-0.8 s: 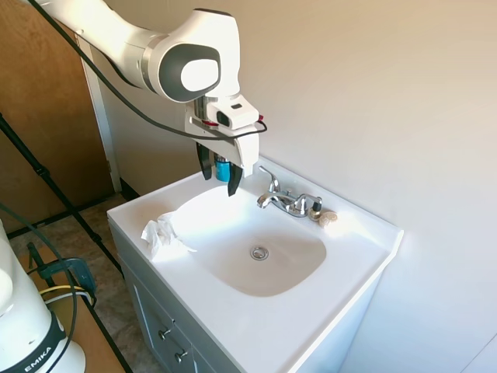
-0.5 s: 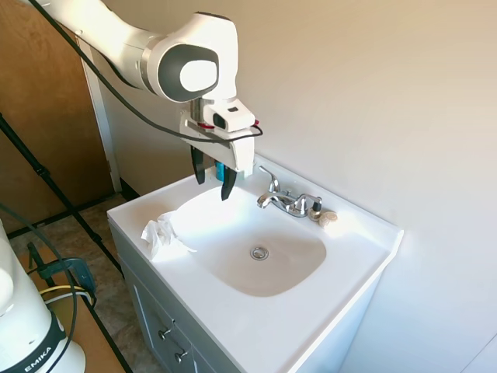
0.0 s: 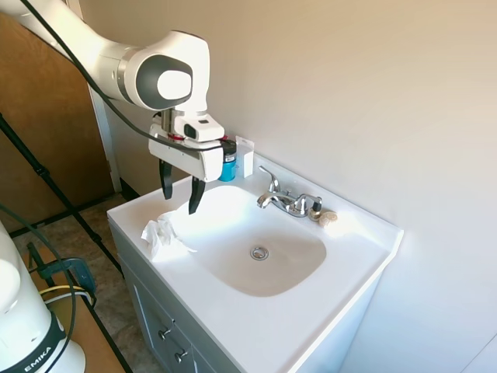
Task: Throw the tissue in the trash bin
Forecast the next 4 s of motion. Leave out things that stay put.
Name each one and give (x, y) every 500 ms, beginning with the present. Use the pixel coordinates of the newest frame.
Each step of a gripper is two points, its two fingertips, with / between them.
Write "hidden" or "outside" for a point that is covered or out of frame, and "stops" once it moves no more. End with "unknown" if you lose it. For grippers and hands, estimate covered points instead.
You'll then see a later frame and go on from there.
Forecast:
crumpled white tissue: (164, 236) (164, 236) (163, 237) (163, 237) (164, 234) (161, 195) (158, 167) (156, 169) (153, 171)
gripper: (191, 212)/(169, 198) (168, 233)/(146, 219) (168, 243)/(147, 229) (169, 245)/(154, 234) (169, 243)/(162, 237) (171, 215)/(170, 215) (159, 163)/(159, 163) (147, 156)/(147, 156) (152, 170)/(152, 170)

